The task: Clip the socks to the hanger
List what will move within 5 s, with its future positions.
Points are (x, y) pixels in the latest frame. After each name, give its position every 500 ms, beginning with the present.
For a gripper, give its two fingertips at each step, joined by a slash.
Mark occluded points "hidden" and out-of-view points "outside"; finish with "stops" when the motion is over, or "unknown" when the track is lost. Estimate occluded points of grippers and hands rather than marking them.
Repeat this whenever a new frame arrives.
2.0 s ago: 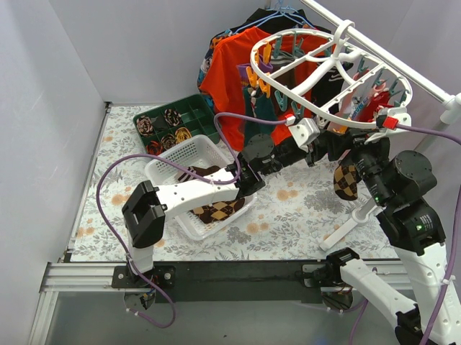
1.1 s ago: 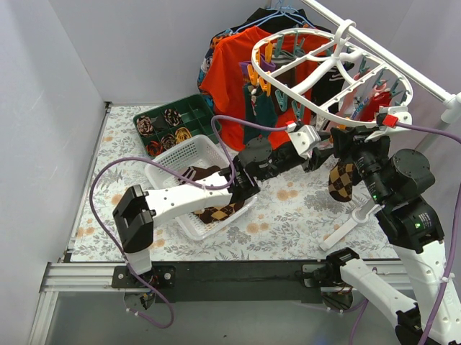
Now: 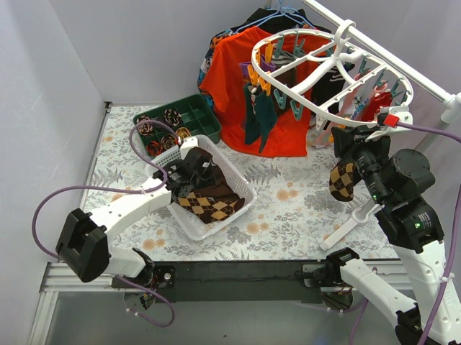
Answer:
brown and yellow argyle sock: (210, 206) (210, 206) (212, 204) (212, 193) (225, 164) (269, 168) (300, 176) (307, 173) (312, 168) (310, 170) (311, 171)
robot's left gripper: (196, 180)/(210, 177) (180, 198)/(191, 193) (183, 198)/(184, 197) (187, 175)/(187, 175) (213, 143)/(213, 143) (273, 148)/(273, 148) (304, 156)/(304, 156) (312, 151)/(312, 151) stops

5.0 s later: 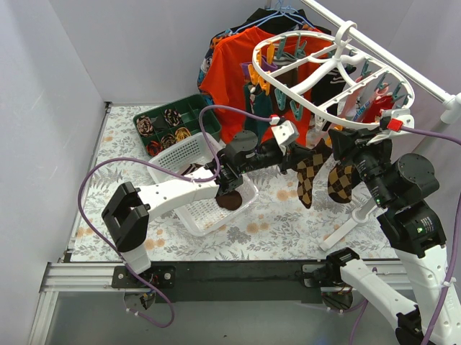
brown and yellow argyle sock: (310, 172) (313, 168) (314, 167) (312, 169) (312, 171) (312, 170) (314, 165) (316, 163) (316, 162) (321, 164) (330, 170)
robot's left gripper: (313, 152)/(313, 152) (316, 147)/(316, 147) (316, 147)/(316, 147) (315, 149)/(315, 149) (314, 152)/(314, 152) (315, 149)/(315, 149) (318, 144)/(318, 144) (321, 146)/(321, 146) (322, 142)/(322, 142) (322, 139)/(323, 143) (302, 130)/(311, 146)
robot's right gripper: (329, 127)/(336, 126) (329, 127)/(336, 126) (329, 128)/(337, 127) (330, 128)/(338, 126) (331, 127)/(339, 126) (332, 127)/(340, 126) (332, 127)/(340, 126) (332, 128)/(339, 127) (331, 128)/(339, 127) (329, 129)/(346, 127) (338, 131)/(361, 128)

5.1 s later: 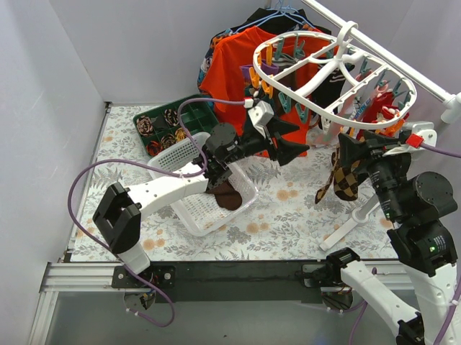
brown and yellow argyle sock: (350, 172) (349, 173) (349, 174) (366, 166) (360, 163) (359, 168) (356, 168) (355, 170) (353, 170) (355, 169) (355, 166)
brown and yellow argyle sock: (331, 171) (330, 170) (330, 168) (350, 172) (347, 169) (342, 171) stops
robot's left gripper: (300, 128)/(309, 145) (300, 119)/(309, 135) (297, 123)/(307, 139) (307, 126)/(315, 143) (309, 128)/(318, 145) (313, 130)/(321, 149) (323, 127)/(334, 148) (332, 117)/(342, 134) (338, 123)/(340, 126) (337, 127)/(339, 129) (340, 129)/(342, 132)
robot's right gripper: (339, 131)/(362, 129) (317, 140)/(336, 130) (323, 129)/(341, 126) (335, 126)/(353, 125) (341, 121)/(350, 121) (347, 120)/(347, 120) (343, 121)/(343, 121) (341, 121)/(341, 121) (337, 122)/(343, 122) (325, 124)/(343, 122) (327, 122)/(344, 121)

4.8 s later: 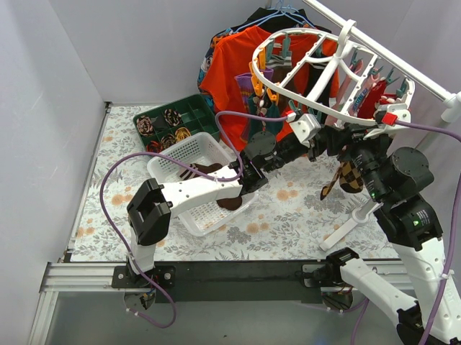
robot's left gripper: (340, 129)/(342, 132) (339, 130)/(341, 133) (338, 130)/(340, 133) (330, 133)/(337, 144) (285, 158)/(296, 167) (299, 124)/(313, 136) (320, 130)/(330, 146) (328, 127)/(333, 137) (331, 131)/(332, 133) stops
robot's right gripper: (325, 123)/(343, 122) (326, 122)/(343, 121) (334, 120)/(337, 120) (336, 120)/(337, 120) (336, 120)/(337, 120) (333, 121)/(334, 121) (332, 121)/(333, 121) (331, 121)/(332, 121) (331, 123)/(341, 123) (327, 123)/(347, 126) (322, 123)/(340, 126)

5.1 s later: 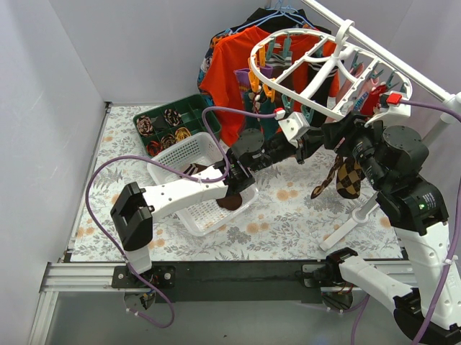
robot's left gripper: (330, 133)/(331, 135) (331, 133)/(332, 136) (330, 133)/(334, 140) (285, 151)/(297, 162) (210, 168)/(224, 166) (185, 173)/(192, 170) (183, 177)/(188, 174) (184, 175)/(184, 175) (186, 167)/(188, 166) (201, 174)/(205, 173) (197, 175)/(202, 173)

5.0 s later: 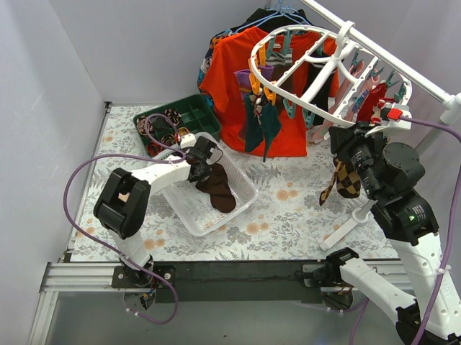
brown sock with striped cuff: (215, 187) (214, 187) (200, 158) (247, 145) (284, 158) (301, 157) (307, 156) (311, 155) (310, 154) (308, 151) (308, 149)
robot's left gripper: (197, 175)/(202, 173) (200, 177)/(200, 177) (194, 139)/(194, 139) (243, 120)/(243, 120) (292, 151)/(292, 151) (307, 149)/(307, 149) (311, 143)/(311, 143) (310, 140)/(310, 140) (311, 139)/(311, 139) (313, 134)/(313, 134) (315, 133)/(315, 133)

